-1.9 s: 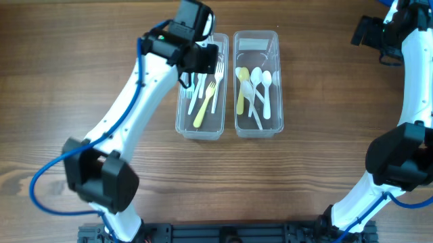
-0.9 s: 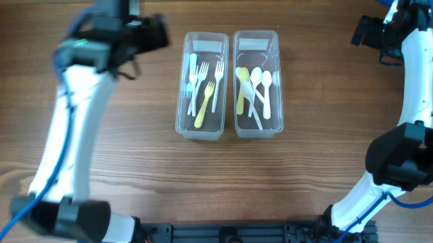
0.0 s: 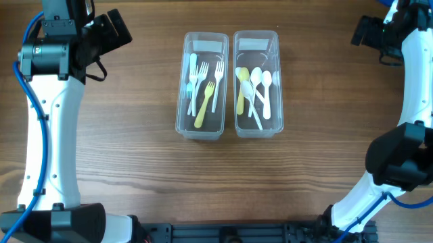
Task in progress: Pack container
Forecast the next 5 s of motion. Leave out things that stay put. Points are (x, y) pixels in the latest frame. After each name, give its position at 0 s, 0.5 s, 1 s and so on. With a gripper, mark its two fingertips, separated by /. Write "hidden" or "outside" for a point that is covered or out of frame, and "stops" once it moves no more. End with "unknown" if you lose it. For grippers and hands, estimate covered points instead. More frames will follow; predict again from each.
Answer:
robot's right gripper: (357, 38)/(393, 49) (359, 24)/(398, 34) (393, 36)/outside (364, 91)/(411, 94) (329, 102)/(366, 103) (318, 116)/(354, 115) (312, 120)/(346, 120) (307, 124)/(341, 123) (305, 125)/(341, 122) stops

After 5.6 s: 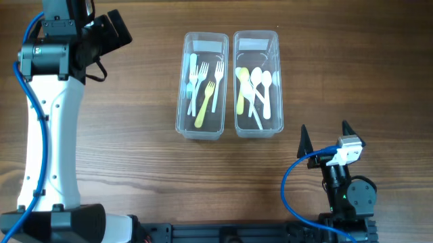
robot's left gripper: (82, 44)/(120, 28) (4, 80)/(62, 65) (39, 127)/(87, 116) (92, 120)/(130, 117) (106, 126)/(140, 125) (115, 130)/(147, 129) (112, 131)/(146, 130) stops

